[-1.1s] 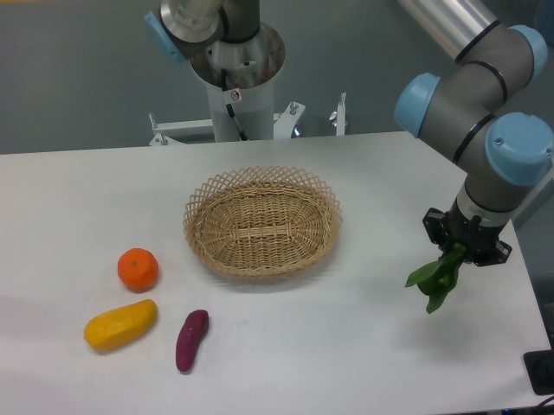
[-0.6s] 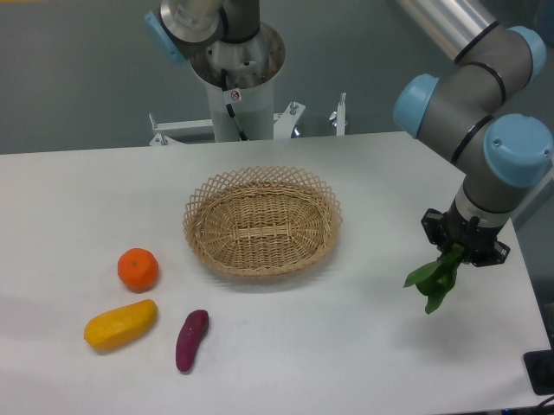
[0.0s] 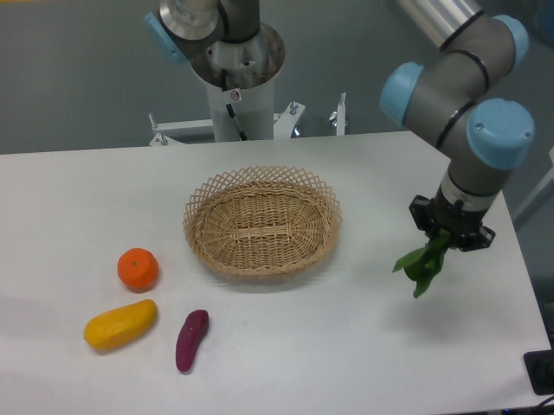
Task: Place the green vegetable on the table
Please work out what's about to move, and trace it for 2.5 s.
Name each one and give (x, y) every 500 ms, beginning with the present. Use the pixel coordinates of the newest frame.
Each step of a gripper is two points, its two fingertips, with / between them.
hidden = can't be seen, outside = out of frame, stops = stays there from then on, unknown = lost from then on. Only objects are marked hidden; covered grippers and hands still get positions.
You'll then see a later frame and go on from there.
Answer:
green leafy vegetable: (425, 261) (403, 245) (392, 246) (394, 253) (407, 265) (409, 267)
gripper: (439, 247)/(435, 245) (418, 231)/(415, 229) (405, 232)/(395, 225) (425, 235)/(387, 210) (447, 235)/(405, 211) (469, 241)/(424, 213)

